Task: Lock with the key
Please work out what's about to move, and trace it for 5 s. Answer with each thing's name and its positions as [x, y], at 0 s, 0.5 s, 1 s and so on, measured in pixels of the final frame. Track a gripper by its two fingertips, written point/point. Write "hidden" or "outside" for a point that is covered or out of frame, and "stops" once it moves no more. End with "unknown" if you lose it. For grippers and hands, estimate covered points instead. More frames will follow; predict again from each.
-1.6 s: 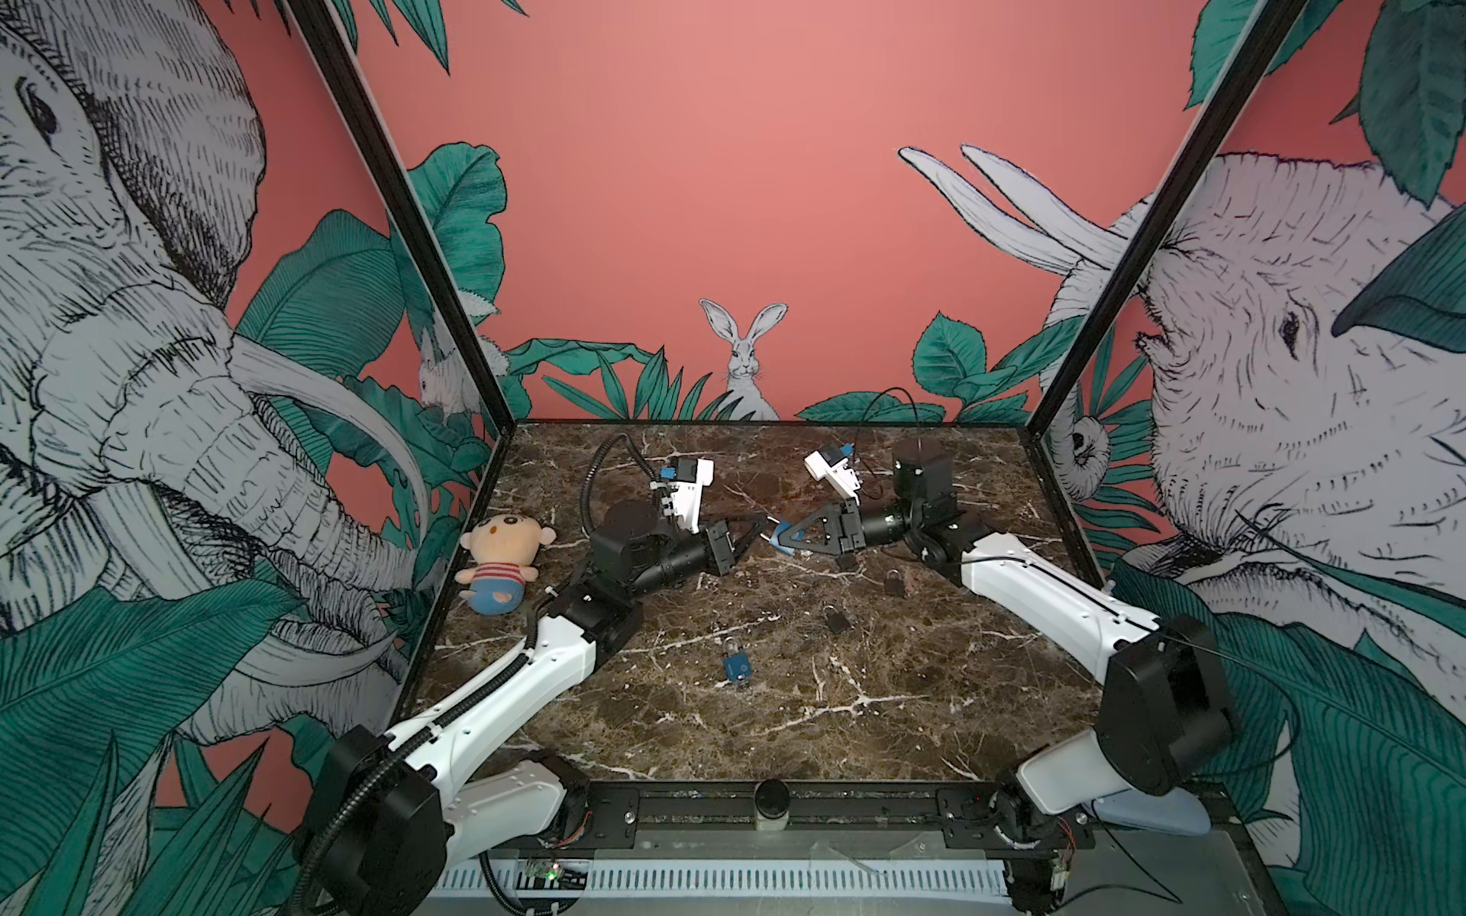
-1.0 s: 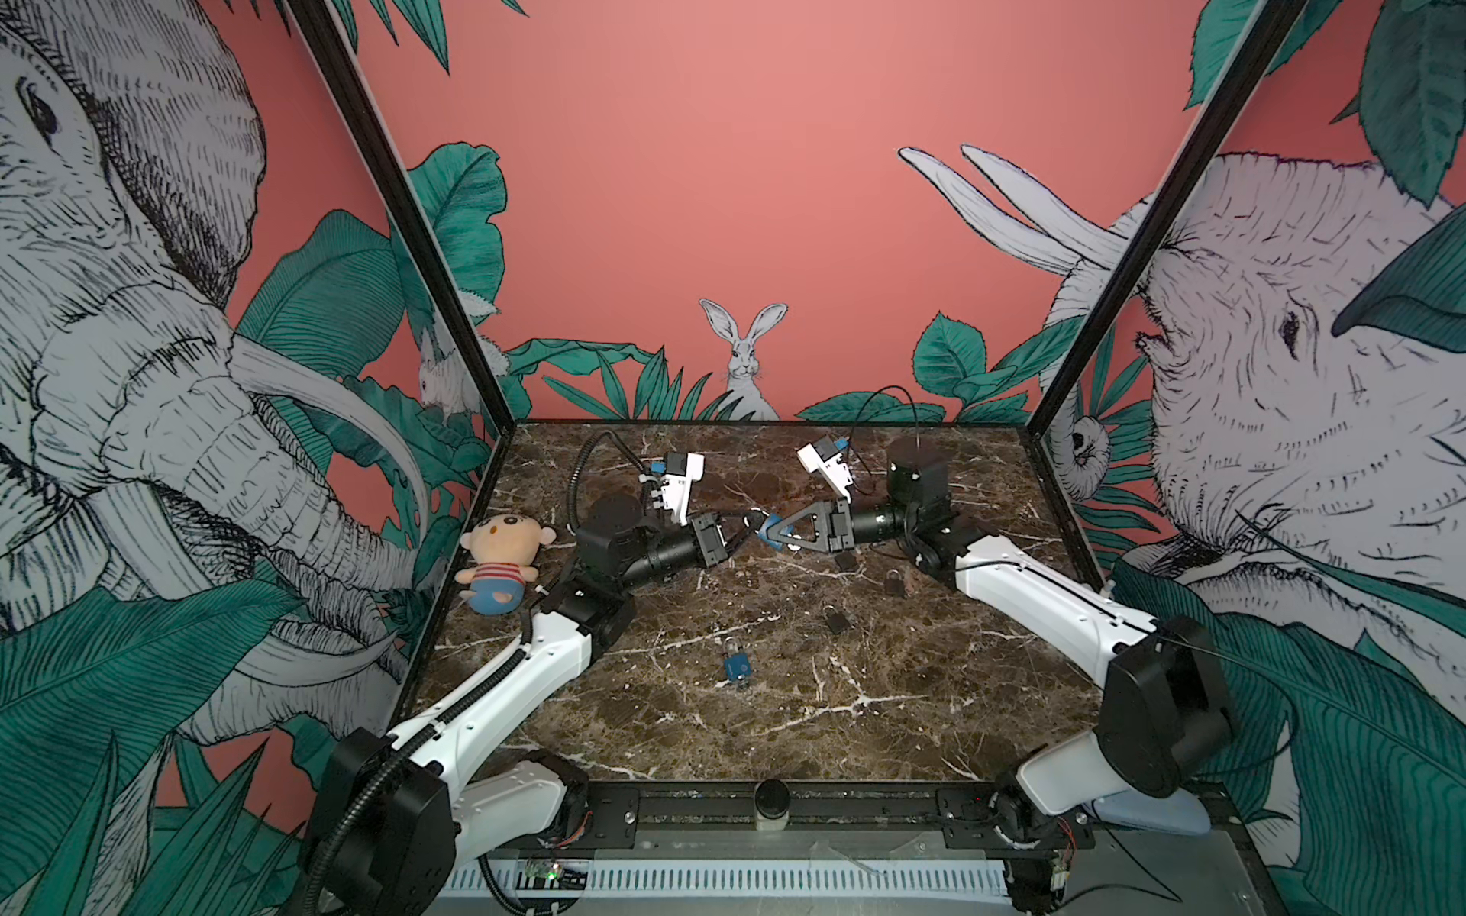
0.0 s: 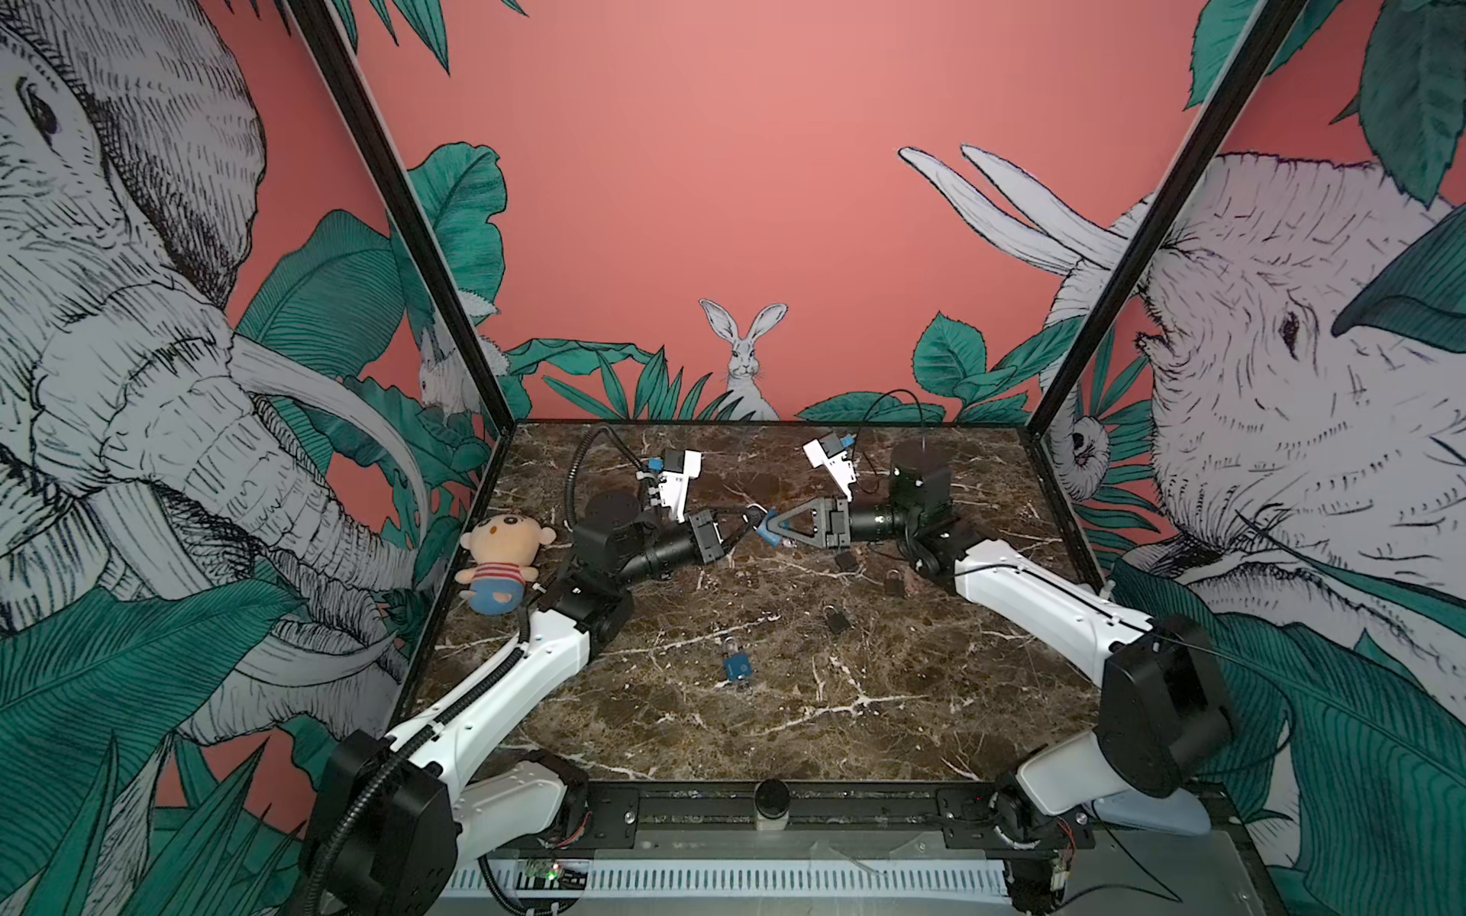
blue padlock: [767, 527] [759, 516] [752, 505] [754, 496] [753, 493] [727, 479] [750, 529] [775, 574] stops
small silver key: [788, 543] [779, 532] [772, 521] [775, 514] [775, 510] [774, 510] [811, 524] [841, 537] [841, 540] [838, 545] hidden
robot's left gripper: [757, 514]/[758, 514] [744, 507]/[744, 506] [741, 495]/[742, 495] [743, 486]/[743, 486] [743, 483]/[744, 483] [717, 469]/[717, 469] [721, 491]/[722, 491] [772, 564]/[773, 564] [779, 561]/[780, 561] [777, 565]/[781, 563] [760, 559]/[770, 556]
robot's right gripper: [769, 524]/[770, 523] [794, 508]/[796, 507] [790, 509]/[790, 508] [777, 516]/[777, 516] [774, 511]/[774, 511] [783, 519]/[783, 519] [833, 518]/[833, 518] [850, 545]/[851, 545] [849, 549]/[850, 549] stops

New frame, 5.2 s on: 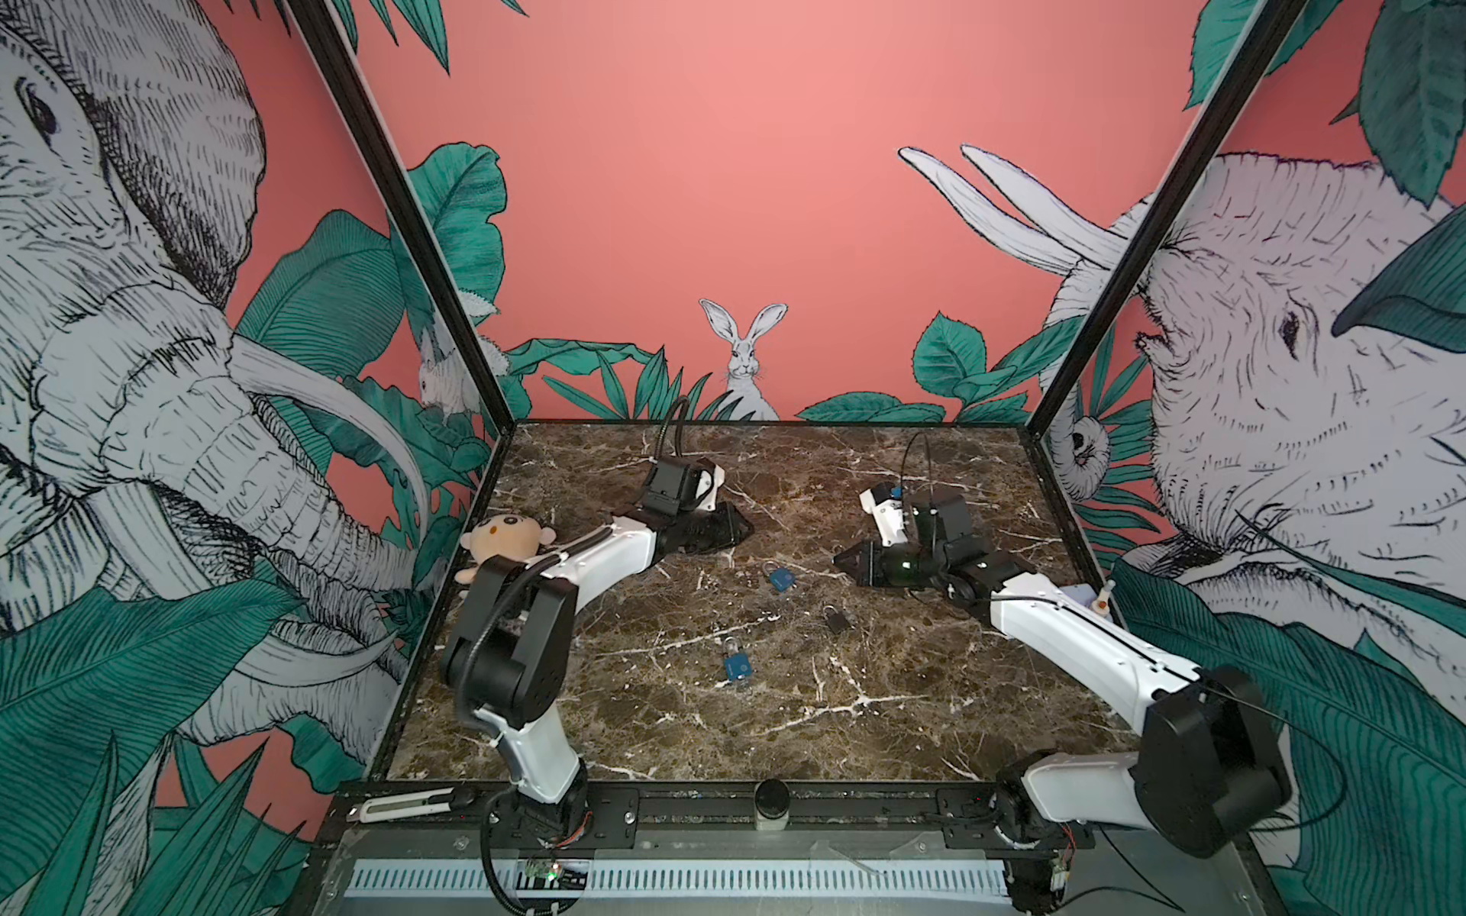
robot's left gripper: [744, 533]/[754, 530] [704, 514]/[716, 513] [686, 521]/[701, 520] [684, 527]/[699, 525] [683, 527]/[698, 525] [681, 527]/[696, 525] [657, 560]/[674, 558] [639, 574]/[658, 571] stops
robot's right gripper: [836, 561]/[837, 561] [818, 564]/[819, 564] [803, 566]/[805, 566] [796, 569]/[797, 569] [793, 573]/[798, 573] [794, 567]/[801, 566] [772, 609]/[788, 602] [739, 662]/[768, 643] [728, 670]/[759, 650] [733, 669]/[756, 654] [739, 668]/[754, 657]

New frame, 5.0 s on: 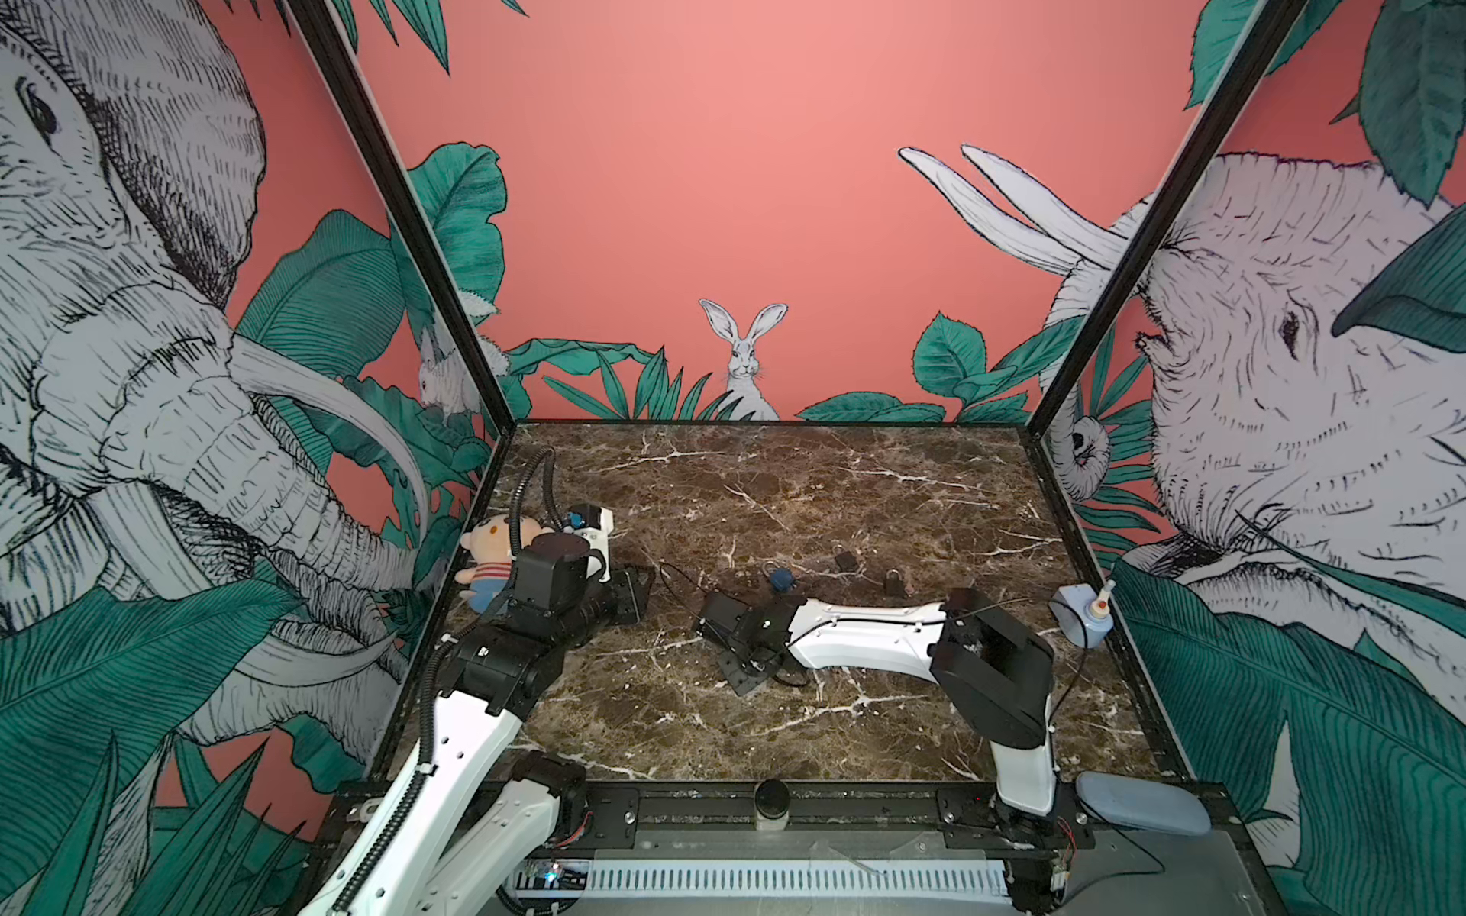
blue padlock: hidden hidden hidden [751, 582] [751, 582] [749, 579] [746, 578] [746, 578] [743, 579] [735, 576] [724, 559]
robot's left gripper: [633, 574]/[653, 572] [637, 569]/[652, 567] [679, 548]/[695, 546] [725, 548]/[737, 548] [732, 555]/[743, 555] [723, 548]/[736, 547] [732, 548]/[745, 546] [739, 555]/[743, 555] [743, 553]/[744, 553] [727, 551]/[728, 551] [712, 537]/[713, 537]
robot's right gripper: [739, 668]/[754, 657] [756, 638]/[772, 628] [764, 594]/[779, 582] [751, 589]/[766, 577] [749, 591]/[765, 579] [747, 590]/[762, 578] [745, 591]/[760, 580] [744, 588]/[759, 576] [745, 591]/[760, 579] [736, 567]/[758, 551] [776, 545]/[793, 536]

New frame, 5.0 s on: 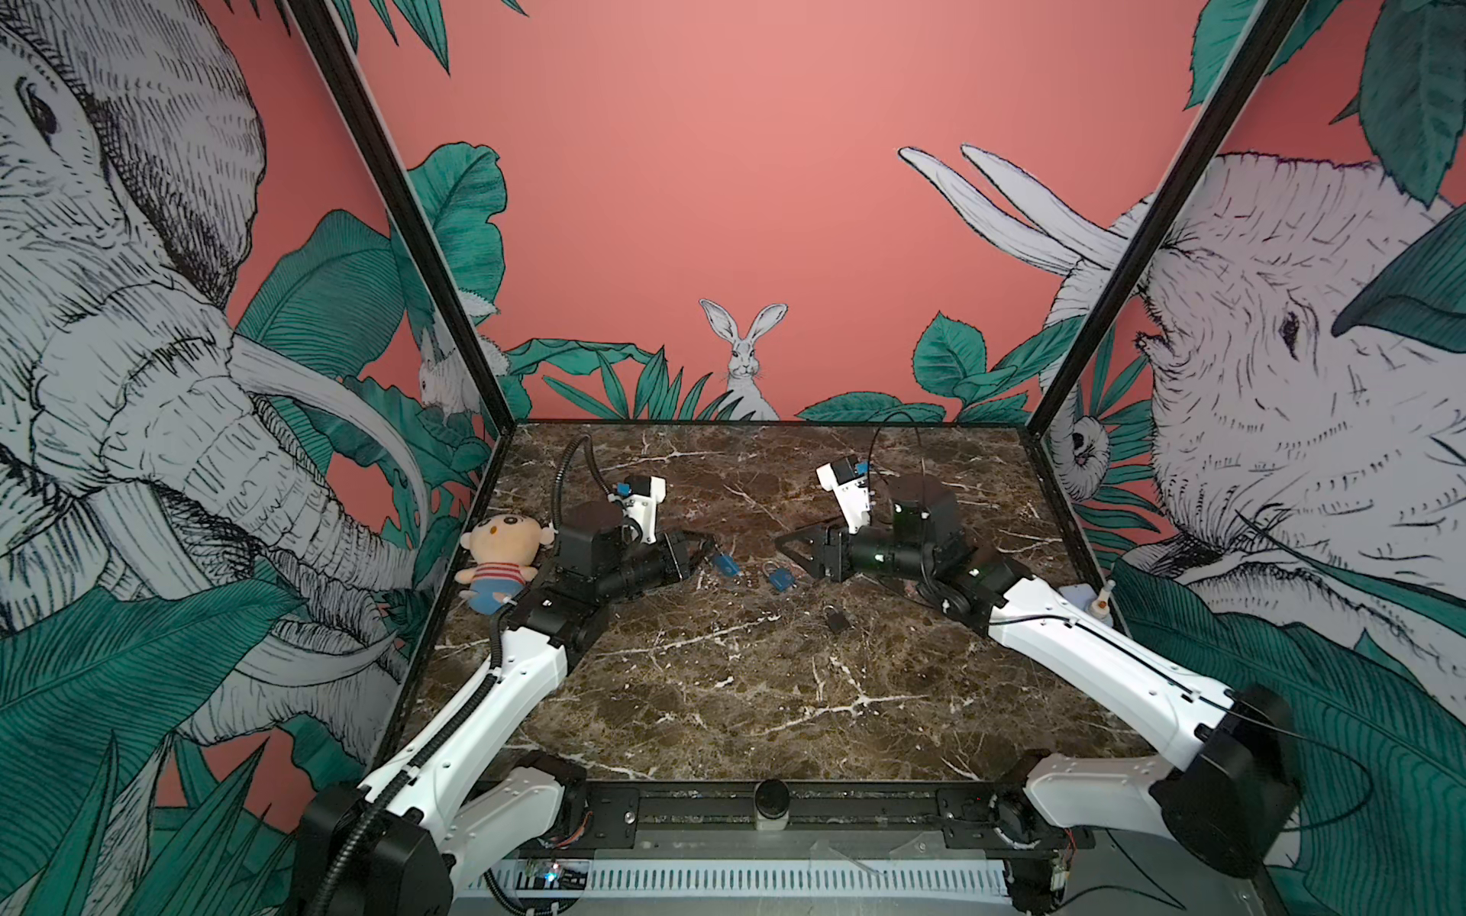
blue padlock: [724, 561] [726, 527] [742, 520] [747, 513] [747, 511] [747, 511] [746, 515] [759, 533] stops
small silver key: [742, 577] [747, 545] [761, 538] hidden hidden hidden hidden hidden [783, 565] stops
robot's left gripper: [712, 539]/[713, 538] [713, 507]/[714, 506] [730, 502]/[730, 501] [732, 491]/[732, 490] [734, 491]/[734, 490] [736, 491]/[736, 491] [728, 492]/[734, 487] [715, 497]/[725, 494] [725, 520]/[732, 520] stops
robot's right gripper: [775, 544]/[794, 535] [754, 556]/[767, 543] [743, 541]/[759, 523] [743, 533]/[754, 519] [743, 530]/[755, 517] [745, 527]/[752, 518] [748, 524]/[751, 521] [764, 544]/[767, 541] [766, 554]/[766, 553] stops

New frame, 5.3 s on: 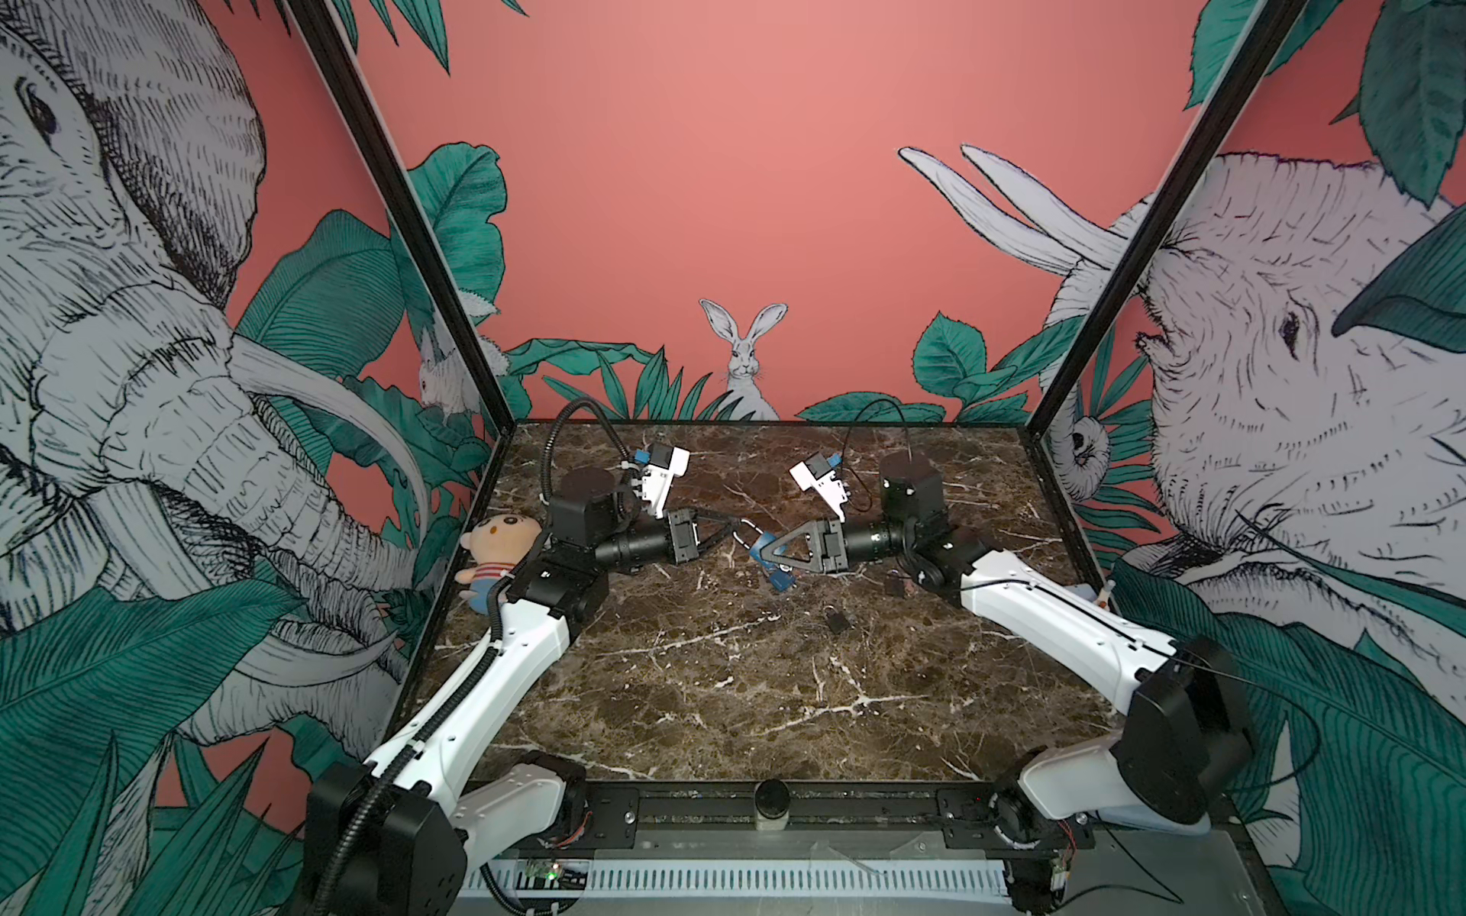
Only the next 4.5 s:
robot's left gripper: [737, 523]/[740, 523] [738, 522]/[741, 522] [741, 520]/[741, 520] [744, 515]/[745, 515] [753, 534]/[753, 534] [750, 556]/[751, 556] [752, 540]/[753, 540] [745, 533]/[755, 531] [746, 530]/[753, 529] [751, 522]/[751, 522]

